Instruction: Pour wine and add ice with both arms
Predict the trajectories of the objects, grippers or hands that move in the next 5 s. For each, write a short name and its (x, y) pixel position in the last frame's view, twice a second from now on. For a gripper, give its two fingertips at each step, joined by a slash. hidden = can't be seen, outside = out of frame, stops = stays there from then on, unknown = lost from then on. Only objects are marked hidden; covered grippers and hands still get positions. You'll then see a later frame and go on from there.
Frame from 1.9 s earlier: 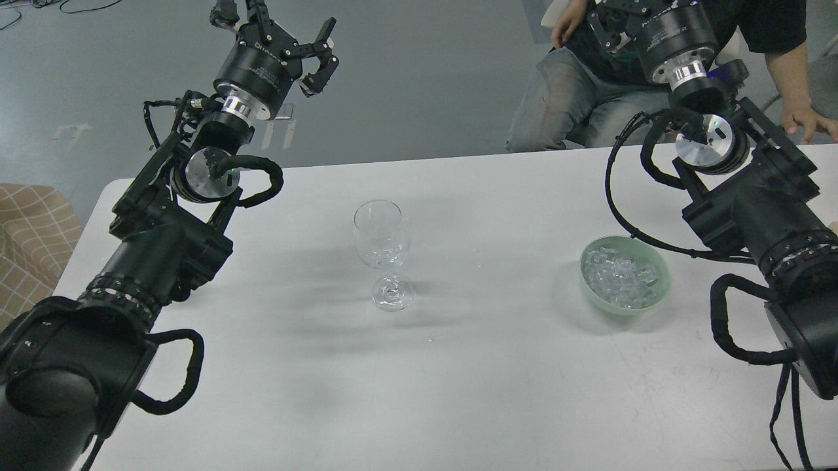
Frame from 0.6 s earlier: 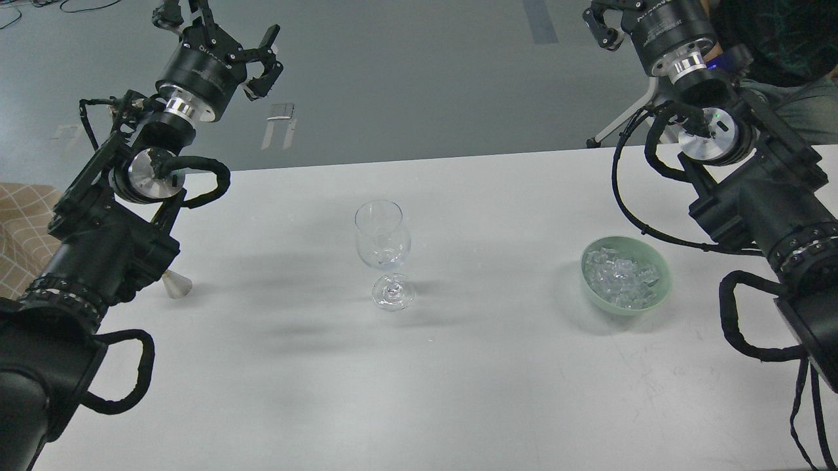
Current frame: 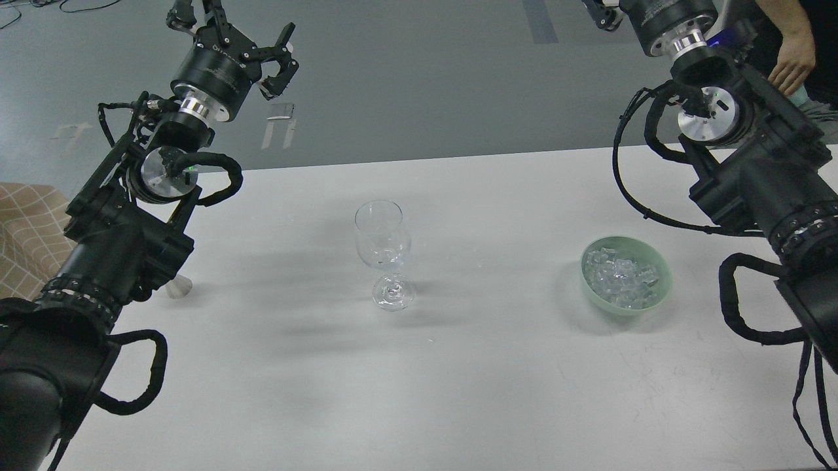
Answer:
robot's left gripper: outside/(288, 22) outside/(293, 25) outside/(298, 21) outside/(287, 14) outside/(267, 6) outside/(219, 24) (34, 46)/(116, 97) (15, 227)/(97, 246) (78, 288)/(148, 293) (106, 287)/(168, 291) (125, 268)/(184, 272)

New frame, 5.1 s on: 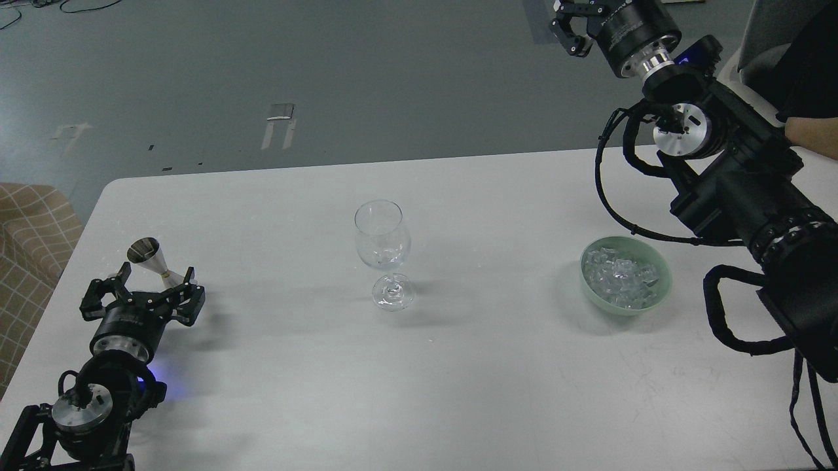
metal jigger: (160, 268) (165, 266) (172, 262) (176, 257) (179, 235) (213, 216) (248, 198) (284, 182) (303, 191) (317, 192) (320, 191)
robot's left gripper: (128, 265)/(187, 269) (155, 256)/(196, 260) (169, 252)/(192, 256) (179, 252)/(179, 252) (183, 226)/(183, 226) (224, 169)/(224, 169) (256, 158)/(256, 158) (302, 170)/(302, 170) (314, 177)/(314, 177) (333, 177)/(333, 177) (332, 176)/(332, 176)

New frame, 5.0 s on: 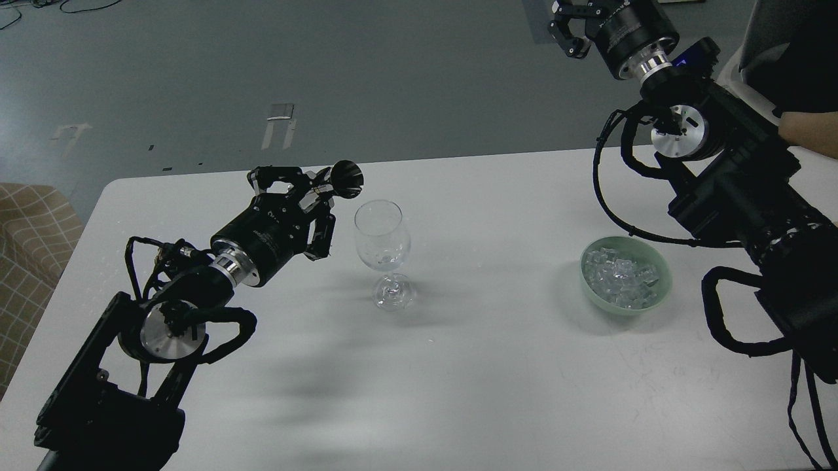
metal jigger: (321, 191) (330, 186) (340, 184) (336, 180) (332, 169) (325, 157) (315, 144) (305, 136) (271, 138) (205, 182) (203, 237)
robot's left gripper: (331, 176)/(331, 176) (346, 171)/(346, 171) (348, 173)/(348, 173) (347, 168)/(347, 168) (342, 155)/(342, 155) (331, 140)/(331, 140) (316, 125)/(316, 125) (316, 114)/(316, 114) (270, 102)/(270, 102) (204, 181)/(204, 181) (205, 242)/(216, 245)

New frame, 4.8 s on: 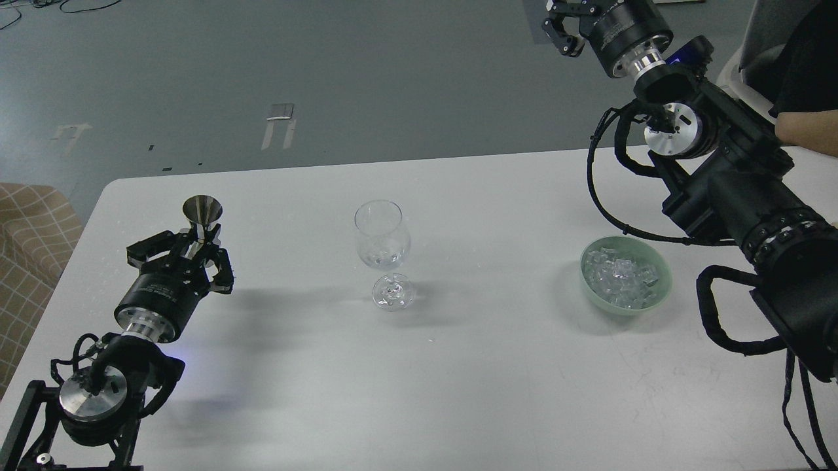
metal jigger: (203, 230) (204, 247) (205, 265) stops
robot's left gripper: (207, 221)/(209, 222) (192, 252)/(218, 258) (186, 252)/(220, 261) (172, 250)/(230, 265) (158, 262)/(216, 277) (93, 274)/(160, 294) outside/(41, 168) (130, 29)/(168, 92) (208, 43)/(236, 102) (222, 46)/(249, 106) (224, 48)/(252, 108)
robot's right gripper: outside outside outside outside outside outside outside outside/(618, 46) (641, 182)/(683, 164) (632, 248)/(672, 224) (614, 270)/(653, 249)

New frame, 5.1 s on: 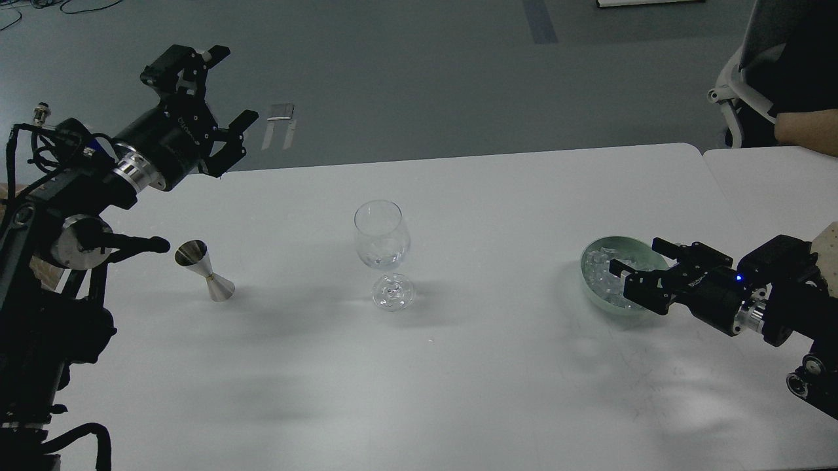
clear ice cube: (623, 264) (623, 264) (623, 264) (623, 264) (625, 262) (623, 259) (606, 174) (499, 141) (398, 170) (372, 185) (369, 196)
robot's right gripper: (611, 269)/(648, 250) (607, 272)/(634, 258) (607, 274)/(632, 261) (613, 265)/(628, 257) (613, 268)/(623, 263) (617, 263)/(617, 263) (609, 186)/(609, 186) (478, 124)/(478, 124) (376, 182)/(376, 182) (364, 194)/(365, 193) (360, 209)/(364, 202)

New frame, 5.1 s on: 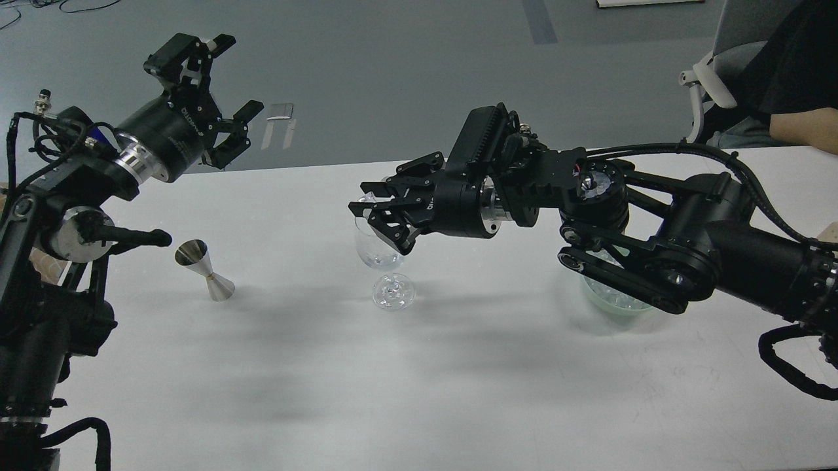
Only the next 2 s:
clear ice cube: (368, 198) (367, 198) (382, 254) stops
robot's left gripper: (230, 39)/(257, 99) (229, 39)/(256, 99) (229, 36)/(256, 97) (225, 40)/(253, 100) (181, 20)/(223, 78)
robot's right gripper: (357, 210)/(362, 203) (351, 218)/(365, 193) (347, 223)/(376, 173) (389, 7)/(436, 3) outside

